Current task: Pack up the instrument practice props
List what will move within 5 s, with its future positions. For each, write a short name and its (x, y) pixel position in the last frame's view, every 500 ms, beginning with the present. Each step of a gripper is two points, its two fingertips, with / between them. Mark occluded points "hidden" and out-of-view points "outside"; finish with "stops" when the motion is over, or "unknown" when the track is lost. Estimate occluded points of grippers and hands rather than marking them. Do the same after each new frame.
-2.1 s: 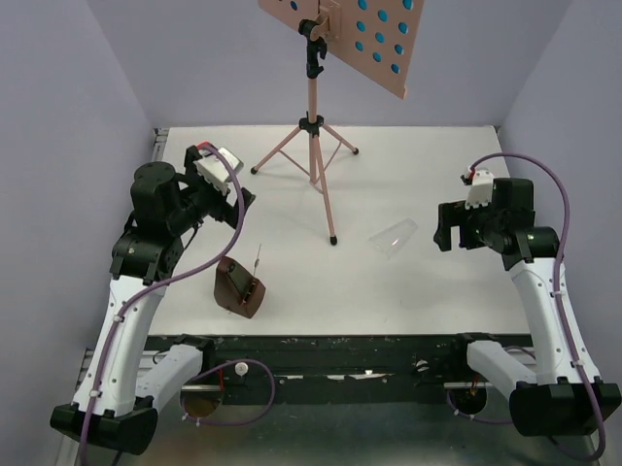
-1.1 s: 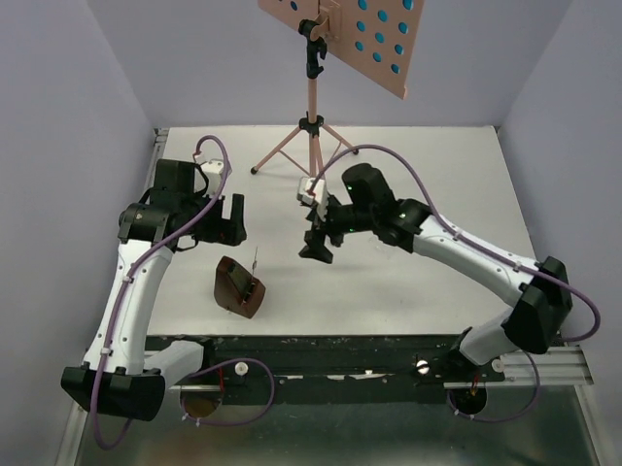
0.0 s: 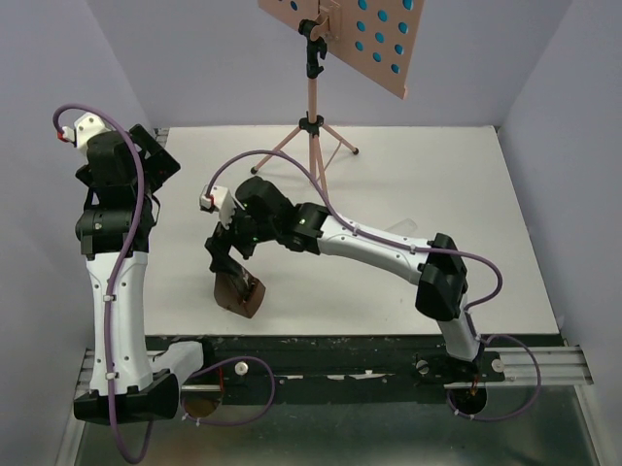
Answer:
brown wooden metronome: (239, 287) (239, 287) (245, 275) (273, 264) (297, 261) (297, 261) (298, 260) (302, 260) stops
robot's left gripper: (130, 181)/(162, 155) (123, 179)/(156, 153) (138, 181)/(171, 160) (189, 189)/(219, 200) (239, 211)/(251, 241) (281, 230)/(283, 263) (295, 226)/(298, 255) (301, 238)/(302, 258) stops
robot's right gripper: (211, 269)/(223, 238) (220, 277)/(231, 248) (230, 264)/(235, 250) (283, 248)/(283, 232) (302, 261)/(301, 232) (346, 246)/(353, 216) (340, 259)/(344, 230) (324, 257)/(322, 239) (315, 254)/(314, 244) stops

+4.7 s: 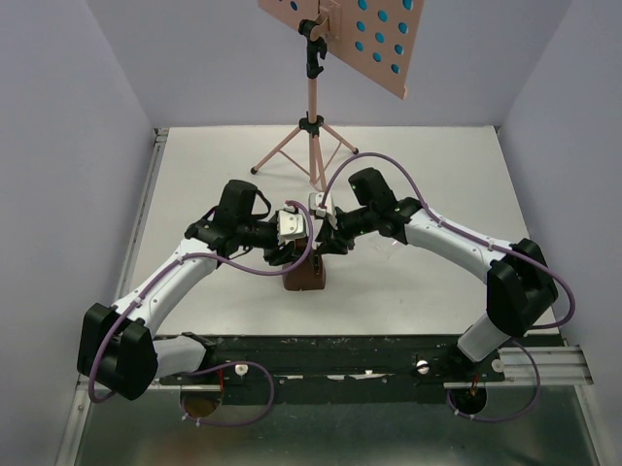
robot's left gripper: (305, 239)/(306, 258) (305, 239)/(306, 259) (306, 239)/(308, 259) (307, 239)/(309, 258) (307, 237)/(310, 257) (306, 228)/(311, 253) (302, 216)/(312, 249) (293, 208)/(308, 242) (288, 213)/(304, 246) (284, 212)/(301, 244) (278, 203)/(297, 236)
robot's right gripper: (316, 252)/(316, 241) (318, 252)/(318, 247) (318, 252)/(318, 248) (316, 252)/(315, 249) (319, 255)/(317, 249) (338, 255)/(341, 231) (375, 220)/(404, 215) (394, 223)/(421, 229) (394, 220)/(417, 226) (389, 219)/(412, 222) (361, 229)/(379, 214)

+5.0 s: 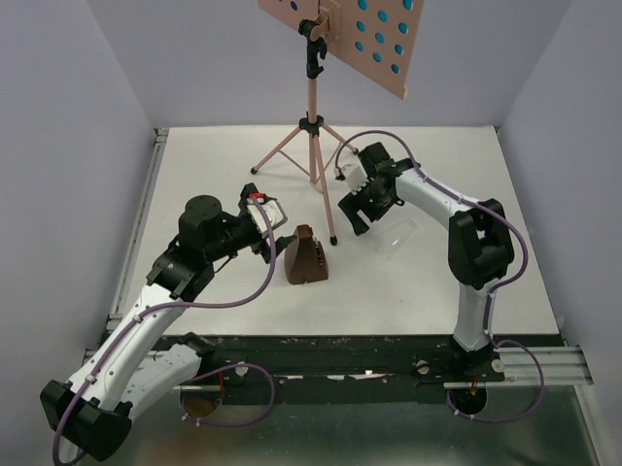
clear plastic metronome cover: (394, 238) (397, 239) (397, 248) hidden (403, 247) (403, 247) (403, 247) (402, 251) (399, 257) (393, 262) (392, 263)
robot's right gripper: (359, 233)/(375, 216) (374, 252)/(378, 229) (382, 269)/(376, 253) (405, 284)/(401, 265) (382, 245)/(407, 233) (386, 240)/(410, 235) (388, 236)/(411, 231) (392, 243)/(412, 239) (385, 256)/(402, 251) (374, 262)/(396, 250) (373, 259)/(394, 248)

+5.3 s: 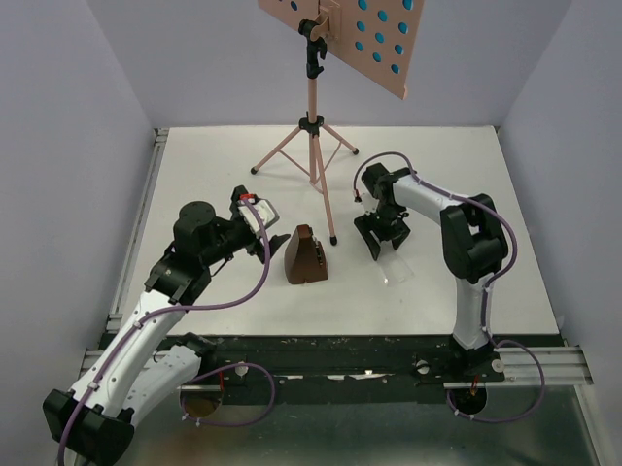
clear plastic metronome cover: (392, 263) (392, 263) (393, 262) (394, 263) (394, 264) (391, 261) (378, 238) (360, 205) (342, 171) (341, 187) (343, 210)
robot's left gripper: (269, 203)/(291, 235) (270, 204)/(291, 235) (263, 200)/(285, 230) (259, 196)/(282, 225) (258, 196)/(282, 225) (260, 197)/(283, 226) (279, 185)/(299, 216) (320, 184)/(335, 218) (304, 177)/(325, 209) (301, 202)/(314, 237) (302, 218)/(310, 250)
robot's right gripper: (375, 258)/(395, 248) (376, 258)/(395, 249) (375, 259)/(396, 250) (376, 262)/(399, 253) (379, 263)/(400, 255) (384, 261)/(396, 256) (369, 216)/(381, 205) (329, 181)/(341, 169) (327, 183)/(337, 168) (333, 198)/(341, 182) (340, 221)/(342, 200)

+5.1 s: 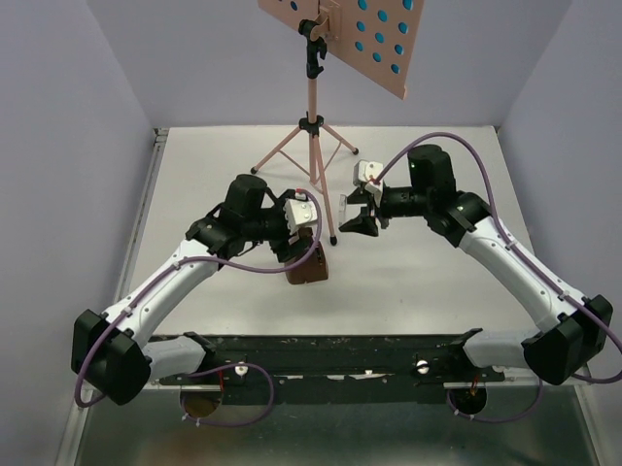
clear plastic metronome cover: (343, 213) (335, 231) (326, 249) (322, 253) (322, 253) (322, 253) (321, 254) (321, 254) (320, 254) (319, 252) (319, 246)
robot's left gripper: (302, 220)/(310, 249) (304, 231)/(306, 248) (305, 234)/(307, 251) (306, 234)/(308, 251) (305, 235)/(308, 252) (305, 235)/(308, 252) (306, 234)/(308, 251) (306, 235)/(308, 251) (305, 234)/(308, 251) (308, 232)/(311, 249) (311, 225)/(316, 240)
robot's right gripper: (341, 224)/(343, 203) (336, 241)/(333, 221) (327, 263)/(322, 244) (320, 257)/(316, 238) (320, 257)/(316, 238) (320, 256)/(317, 238) (321, 257)/(317, 240) (317, 258)/(314, 240) (315, 256)/(312, 238) (315, 255)/(312, 238) (315, 250)/(313, 233)

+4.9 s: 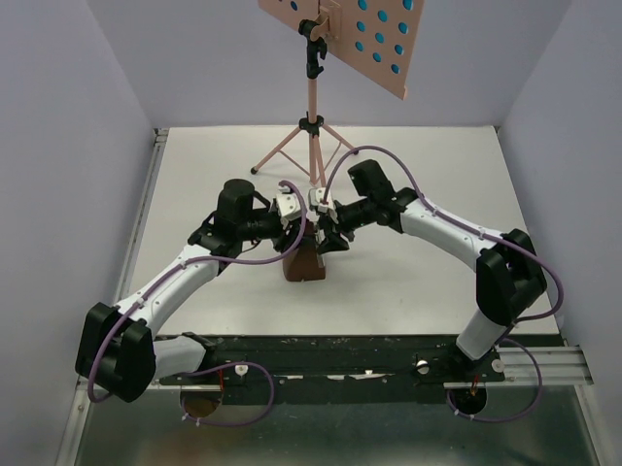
brown wooden metronome: (304, 252) (307, 254) (308, 255) (309, 256) (310, 257) (308, 257) (301, 256) (310, 259) (330, 263) (350, 266) (373, 251)
clear plastic metronome cover: (319, 247) (319, 246) (319, 247) (319, 251) (319, 253) (318, 254) (307, 252) (316, 255) (336, 259) (356, 262) (380, 249)
robot's left gripper: (312, 225)/(317, 240) (286, 211)/(301, 237) (265, 214)/(288, 232) (279, 213)/(302, 231) (249, 221)/(278, 237) (242, 226)/(272, 240) (242, 226)/(272, 240) (244, 227)/(273, 241) (271, 247)/(290, 272) (286, 247)/(301, 276) (323, 248)/(332, 277)
robot's right gripper: (315, 250)/(313, 233) (323, 258)/(321, 228) (329, 235)/(331, 204) (321, 263)/(318, 230) (324, 235)/(315, 201) (316, 249)/(295, 223) (298, 249)/(280, 230) (309, 259)/(298, 243) (341, 263)/(332, 244) (352, 258)/(347, 241) (380, 244)/(381, 226)

